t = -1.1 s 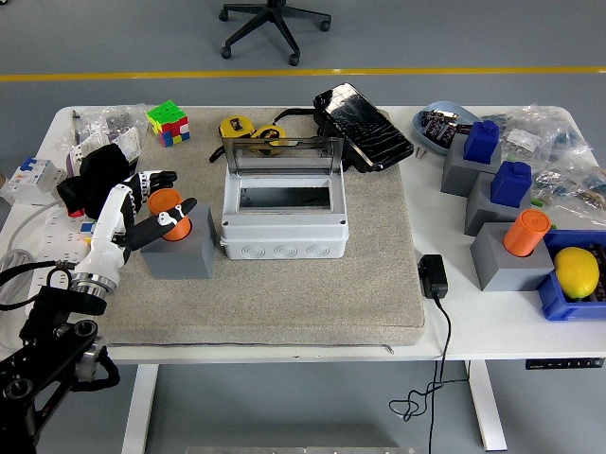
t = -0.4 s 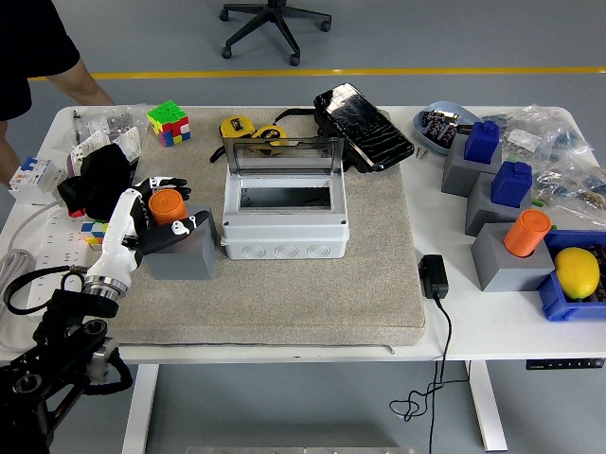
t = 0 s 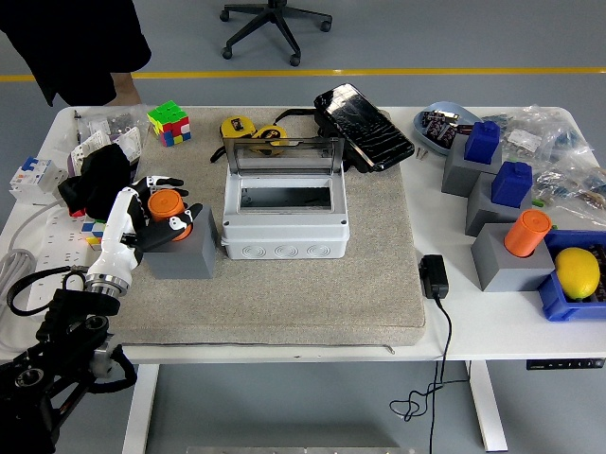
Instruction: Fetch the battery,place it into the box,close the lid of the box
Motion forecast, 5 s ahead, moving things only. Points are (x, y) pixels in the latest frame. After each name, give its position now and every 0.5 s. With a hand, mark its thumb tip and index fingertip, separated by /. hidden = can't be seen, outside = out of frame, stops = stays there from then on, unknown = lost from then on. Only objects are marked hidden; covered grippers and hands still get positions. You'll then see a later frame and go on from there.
orange cylindrical battery: (170, 215) (169, 216) (169, 216) (201, 196) (250, 182) (292, 195) (298, 210) (291, 220) (290, 224) (293, 229) (293, 229)
white plastic box: (285, 209) (285, 209) (285, 209) (285, 210) (285, 214) (285, 229) stops
tinted transparent box lid: (283, 155) (283, 155) (283, 155) (283, 156) (283, 160) (282, 174) stops
left robot hand: (201, 205)/(183, 183) (201, 197)/(187, 194) (199, 191)/(186, 195) (240, 184)/(224, 180) (297, 190)/(281, 169) (335, 222)/(326, 177) (342, 243)/(333, 193) (349, 249)/(340, 195) (353, 229)/(353, 174) (360, 196)/(351, 144) (316, 184)/(300, 127)
human hand on the left: outside (39, 86)/(37, 94) (78, 98)/(75, 105) (105, 76)/(102, 82) (125, 69)/(120, 75) (126, 75)/(120, 80) (123, 77)/(118, 82) (122, 78)/(118, 83) (123, 78)/(118, 83) stops
human hand on the right: outside (235, 20)/(229, 30) (267, 52)/(274, 65) (250, 119)/(263, 136) (248, 145)/(262, 159) (249, 156)/(261, 175) (249, 158)/(261, 179) (249, 158)/(261, 180) (246, 157)/(259, 179) stops

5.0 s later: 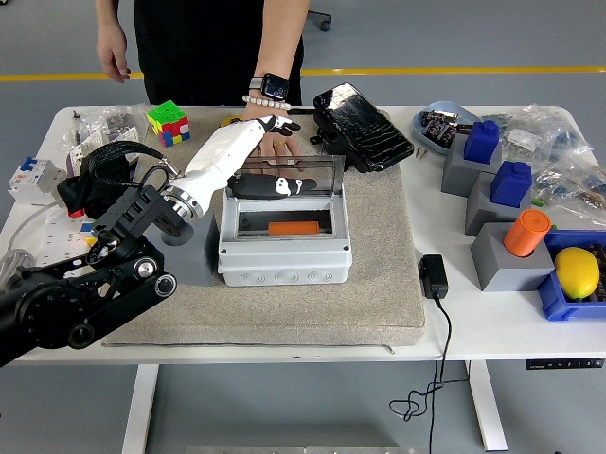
tinted transparent box lid: (282, 175) (283, 186) (283, 215) stops
left robot hand: (316, 184)/(300, 127) (316, 219)/(303, 167) (317, 250)/(304, 202) (305, 202)/(291, 157) (193, 129)/(189, 108) (105, 93)/(108, 87) (80, 86)/(83, 83) (72, 82)/(75, 80) (73, 83)/(76, 82) (70, 84)/(73, 83) (69, 86)/(72, 84)
human hand on the right: (242, 155)/(256, 178) (243, 157)/(257, 180) (244, 156)/(259, 183) (219, 127)/(229, 142) outside outside outside outside outside outside outside

